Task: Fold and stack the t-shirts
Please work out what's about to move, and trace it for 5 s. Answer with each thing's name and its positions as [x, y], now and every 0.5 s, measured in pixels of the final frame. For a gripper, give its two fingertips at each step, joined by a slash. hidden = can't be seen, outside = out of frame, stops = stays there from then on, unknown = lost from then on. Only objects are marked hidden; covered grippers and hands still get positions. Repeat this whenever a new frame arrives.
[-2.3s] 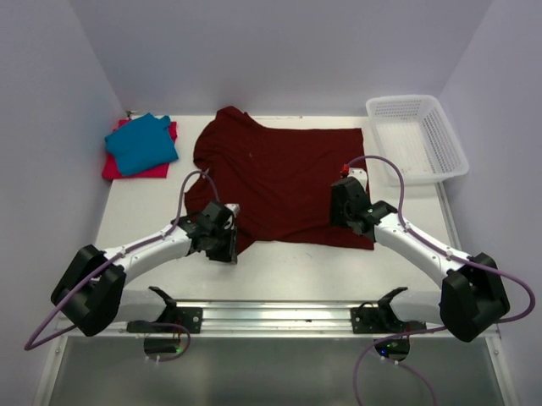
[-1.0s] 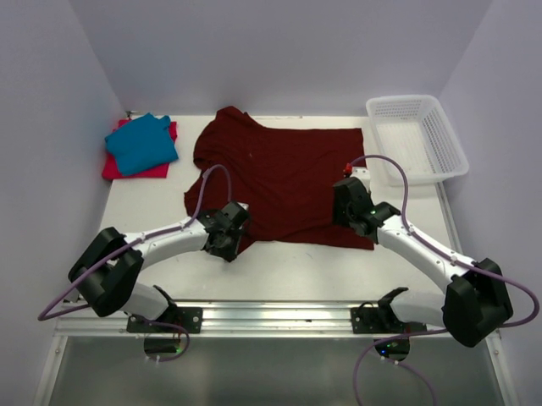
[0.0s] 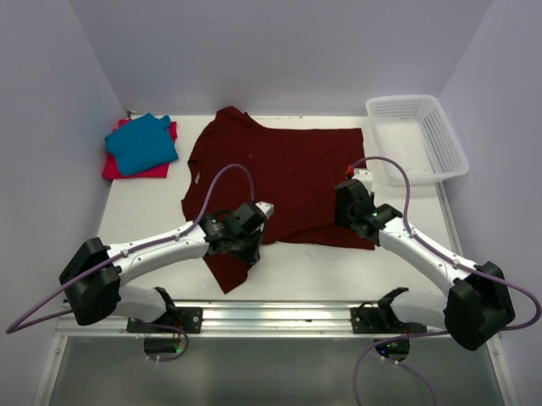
dark red t-shirt: [272, 189] [272, 190] [272, 190] [272, 190] [272, 190] [272, 191] [272, 193] [273, 199] stops
robot's left gripper: [256, 259]/[257, 259] [235, 251]/[250, 255] [230, 260]/[230, 260] [225, 263]/[225, 263] [228, 246]/[228, 246] [223, 240]/[223, 240] [228, 251]/[228, 251] [221, 275]/[221, 275] [218, 263]/[218, 263] [221, 229]/[221, 229] [222, 206]/[222, 206]
robot's right gripper: [341, 217]/[357, 218] [345, 218]/[357, 218] [356, 232]/[356, 232] [356, 236]/[356, 236] [355, 234]/[355, 234] [355, 230]/[355, 230] [356, 230]/[356, 230] [356, 230]/[356, 230] [355, 241]/[355, 241] [362, 248]/[362, 248] [356, 227]/[356, 227]

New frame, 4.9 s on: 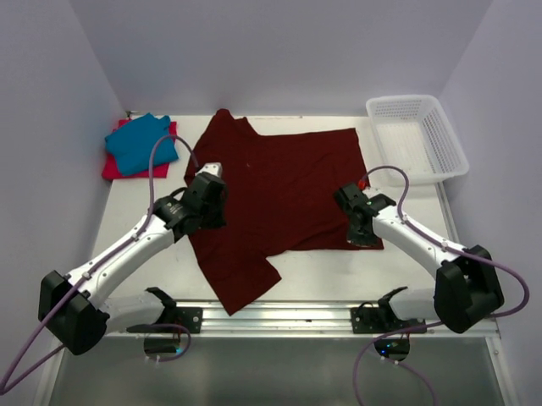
dark red t-shirt: [273, 200] [273, 200] [273, 202] [275, 215] [276, 223] stops
robot's left gripper: [221, 218]/[221, 218] [229, 189]/[229, 189] [221, 195]/[221, 195] [221, 211]/[221, 211] [214, 204]/[219, 203] [198, 148]/[211, 144] [197, 141]/[208, 137] [208, 134]/[217, 130] [211, 133]/[213, 132] [211, 133]/[217, 129] [217, 134]/[217, 134]
robot's right gripper: [361, 243]/[361, 243] [337, 176]/[337, 176] [337, 198]/[337, 198] [341, 213]/[341, 213] [343, 207]/[345, 207] [324, 162]/[341, 164] [331, 184]/[348, 185] [333, 186]/[350, 187] stops

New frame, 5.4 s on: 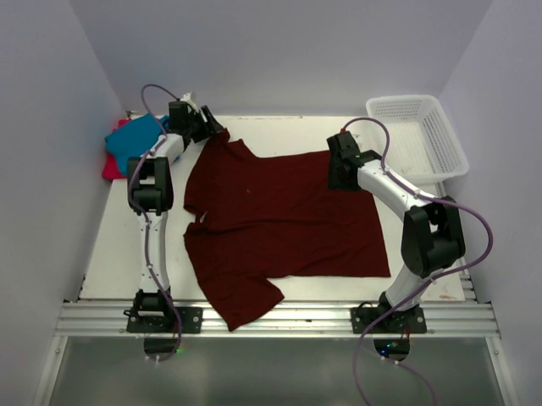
robot's left gripper: [210, 135]/[223, 129] [217, 136]/[230, 132] [217, 132]/[229, 128] [217, 133]/[229, 129] [210, 133]/[223, 128] [212, 131]/[226, 128] [214, 133]/[227, 131] [215, 134]/[216, 133] [214, 137]/[214, 137] [213, 142]/[213, 142] [214, 142]/[214, 142]
robot's right gripper: [335, 187]/[350, 188] [336, 187]/[349, 188] [336, 189]/[349, 190] [336, 189]/[349, 190] [337, 190]/[349, 190] [337, 190]/[349, 190] [337, 190]/[349, 191] [339, 191]/[350, 192] [335, 183]/[352, 185] [331, 159]/[350, 162] [341, 151]/[361, 154]

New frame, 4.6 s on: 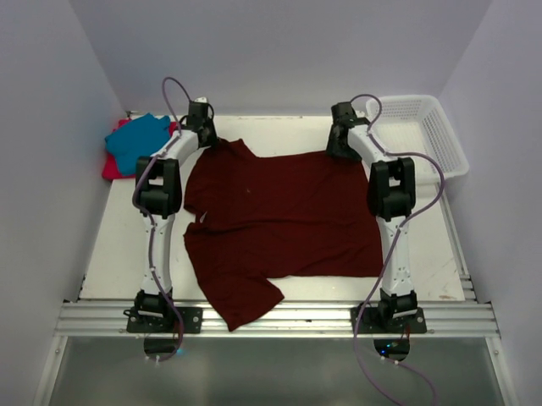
robot's left gripper: [214, 142]/[214, 142] [214, 142]/[214, 142] [215, 142]/[215, 142] [215, 142]/[215, 142] [215, 142]/[215, 142] [216, 142]/[216, 142] [216, 142]/[216, 142] [215, 138]/[215, 138] [211, 114]/[211, 114] [204, 125]/[204, 125] [200, 158]/[200, 158]
robot's right gripper: [336, 157]/[355, 160] [342, 151]/[360, 154] [345, 147]/[362, 151] [347, 145]/[364, 148] [350, 138]/[368, 142] [350, 143]/[365, 146] [363, 146]/[363, 146] [362, 146]/[362, 146] [365, 132]/[365, 132] [368, 140]/[368, 140] [372, 161]/[372, 161]

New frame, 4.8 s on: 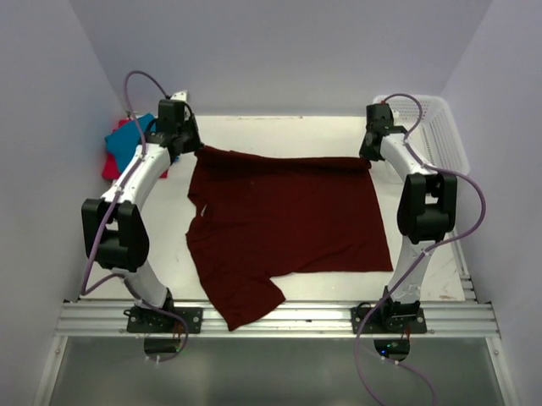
dark red t-shirt: [279, 226] [279, 233] [279, 235] [279, 236] [279, 236] [279, 236] [277, 234] [271, 228] [265, 223] stops
robot's left gripper: [200, 144]/[200, 144] [198, 177]/[198, 177] [197, 186]/[197, 186] [199, 191]/[199, 191] [182, 189]/[210, 183] [207, 182]/[207, 182] [214, 193]/[214, 193] [206, 176]/[206, 176] [208, 171]/[208, 171] [209, 176]/[217, 174] [218, 177]/[228, 174]
robot's right gripper: [370, 158]/[370, 158] [374, 167]/[374, 167] [373, 173]/[373, 173] [375, 179]/[375, 179] [369, 178]/[385, 182] [360, 177]/[360, 177] [343, 182]/[343, 182] [338, 185]/[338, 185] [337, 183]/[337, 183] [336, 187]/[336, 187] [337, 188]/[337, 188]

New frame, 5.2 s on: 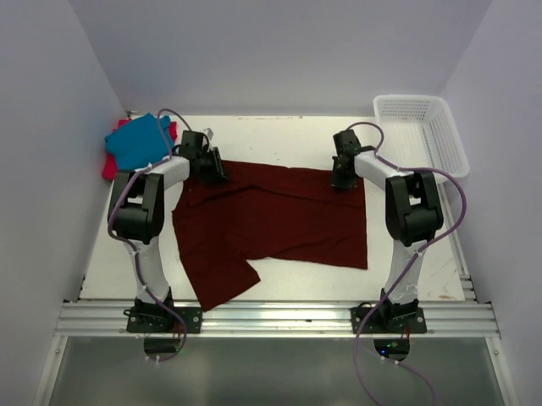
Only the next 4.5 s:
robot's left gripper: [221, 179]/[228, 177] [226, 179]/[226, 179] [230, 183]/[230, 183] [228, 206]/[228, 206] [226, 213]/[243, 209] [221, 203]/[221, 203] [219, 192]/[219, 192] [219, 177]/[235, 175] [207, 240]/[225, 238] [185, 272]/[216, 269]
robot's right gripper: [338, 189]/[338, 189] [338, 190]/[338, 190] [338, 190]/[338, 190] [338, 189]/[338, 189] [338, 190]/[338, 190] [338, 191]/[338, 191] [339, 191]/[339, 191] [333, 185]/[340, 185] [323, 225]/[337, 225] [326, 234]/[342, 235]

